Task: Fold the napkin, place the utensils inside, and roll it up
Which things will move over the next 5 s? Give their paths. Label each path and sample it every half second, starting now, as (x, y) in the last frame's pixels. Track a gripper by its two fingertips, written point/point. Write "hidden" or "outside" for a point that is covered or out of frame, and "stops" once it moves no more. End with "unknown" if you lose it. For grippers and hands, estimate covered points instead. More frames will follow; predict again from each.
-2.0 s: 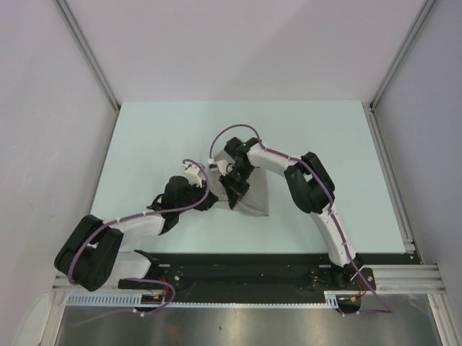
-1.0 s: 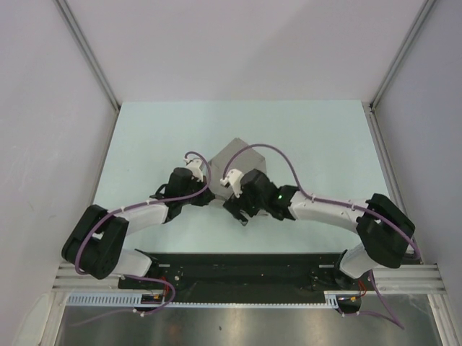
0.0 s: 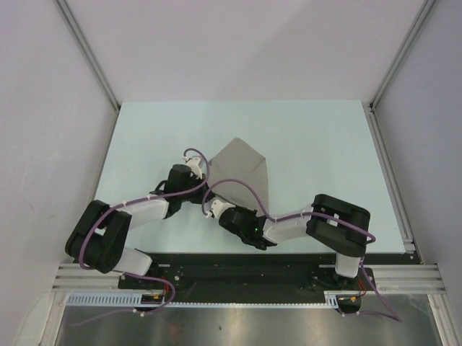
grey cloth napkin: (240, 178) (241, 181) (240, 186) (240, 187) (240, 186) (240, 185) (240, 184) (240, 183) (240, 183) (243, 188) (244, 190)
robot's left gripper: (213, 194)/(213, 194) (197, 185)/(212, 184) (193, 193)/(210, 193) (199, 196)/(214, 197) (203, 198)/(213, 199) (209, 193)/(209, 193) stops
robot's right gripper: (243, 209)/(244, 208) (237, 210)/(237, 210) (236, 216)/(236, 216) (237, 214)/(237, 214) (238, 213)/(238, 213) (238, 211)/(238, 211) (242, 201)/(251, 195) (235, 223)/(245, 207) (243, 219)/(245, 215) (238, 225)/(238, 225) (240, 222)/(240, 222)

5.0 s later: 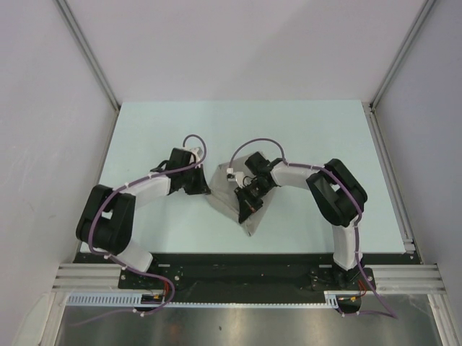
robot's left gripper: (209, 192)/(209, 192) (211, 191)/(211, 191) (211, 192)/(211, 192) (211, 192)/(211, 192) (211, 191)/(211, 191) (198, 186)/(214, 183) (197, 188)/(212, 186) (202, 189)/(215, 187) (205, 188)/(216, 187) (213, 187)/(214, 187) (215, 186)/(215, 186)
robot's right gripper: (240, 222)/(240, 222) (240, 217)/(245, 216) (222, 207)/(233, 192) (220, 207)/(231, 192) (223, 205)/(228, 197) (225, 202)/(227, 199) (225, 201)/(227, 199) (226, 201)/(228, 199) (226, 201)/(228, 199) (226, 201)/(228, 198) (230, 196)/(241, 185)

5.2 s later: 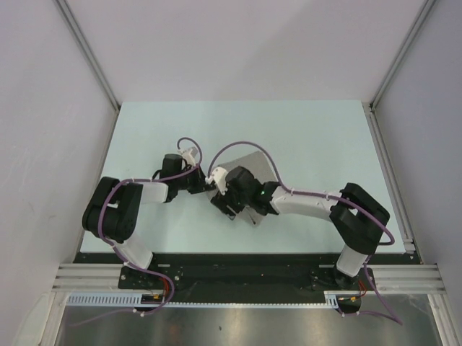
grey cloth napkin: (245, 187) (245, 186) (244, 186) (242, 191) (240, 194) (240, 195) (240, 195) (240, 193) (240, 193) (242, 197) (240, 200)
robot's left gripper: (215, 186)/(215, 186) (215, 187)/(215, 187) (214, 187)/(217, 186) (203, 186)/(216, 182) (205, 200)/(214, 197) (211, 200)/(211, 200) (211, 199)/(211, 199) (211, 199)/(211, 199) (210, 196)/(215, 194) (197, 189)/(210, 185) (206, 198)/(216, 196)
robot's right gripper: (223, 210)/(233, 194) (223, 211)/(232, 195) (226, 205)/(229, 201) (229, 213)/(230, 210) (226, 215)/(228, 214) (224, 214)/(230, 209) (221, 222)/(229, 205) (227, 220)/(233, 204) (228, 213)/(229, 209) (230, 217)/(231, 215) (226, 217)/(227, 217)

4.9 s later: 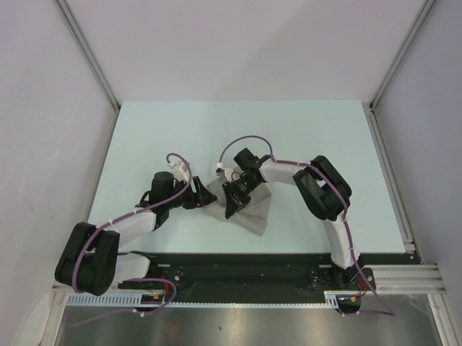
robot's left gripper: (205, 198)/(216, 197) (209, 201)/(212, 200) (212, 200)/(212, 200) (213, 199)/(213, 199) (213, 198)/(213, 198) (214, 198)/(214, 198) (203, 187)/(210, 184) (201, 192)/(211, 189) (208, 195)/(213, 194) (212, 192)/(212, 192) (213, 192)/(213, 192)
robot's right gripper: (226, 217)/(228, 217) (226, 217)/(227, 217) (226, 201)/(235, 198) (236, 230)/(245, 215) (228, 227)/(235, 210) (231, 216)/(234, 207) (231, 213)/(232, 210) (227, 214)/(229, 212) (225, 214)/(227, 213) (227, 207)/(236, 199) (221, 221)/(231, 205)

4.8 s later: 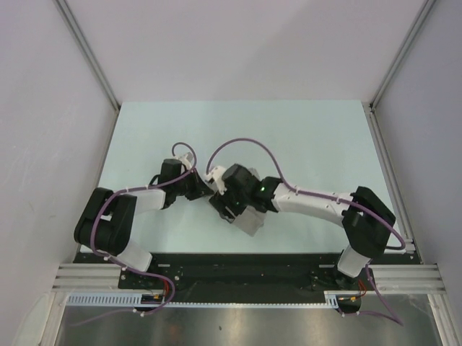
robot's left gripper: (212, 192)/(212, 192) (213, 191)/(213, 191) (209, 191)/(214, 188) (196, 184)/(210, 179) (201, 194)/(213, 190) (210, 196)/(219, 194) (212, 196)/(221, 195) (215, 198)/(215, 198) stops
robot's right gripper: (222, 216)/(233, 202) (223, 218)/(232, 203) (224, 210)/(227, 204) (222, 219)/(223, 217) (219, 221)/(220, 220) (220, 219)/(221, 219) (220, 217)/(222, 217) (220, 211)/(224, 211) (219, 219)/(228, 206) (218, 224)/(225, 209) (220, 213)/(226, 202)

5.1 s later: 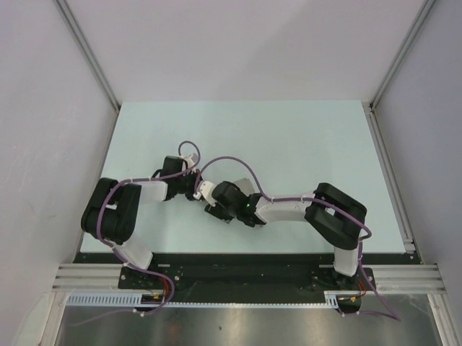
robot's left gripper: (214, 196)/(214, 196) (194, 185)/(206, 179) (190, 199)/(203, 195) (196, 202)/(203, 200) (202, 202)/(202, 202) (203, 201)/(203, 201) (204, 200)/(204, 200) (205, 199)/(205, 199) (207, 195)/(208, 194) (190, 187)/(204, 181) (195, 196)/(207, 193)
robot's right gripper: (220, 213)/(226, 202) (223, 212)/(225, 208) (220, 220)/(222, 218) (219, 218)/(221, 217) (218, 217)/(221, 215) (217, 205)/(225, 196) (218, 220)/(225, 206) (219, 218)/(226, 204) (221, 213)/(226, 204) (223, 211)/(225, 208) (223, 210)/(225, 209)

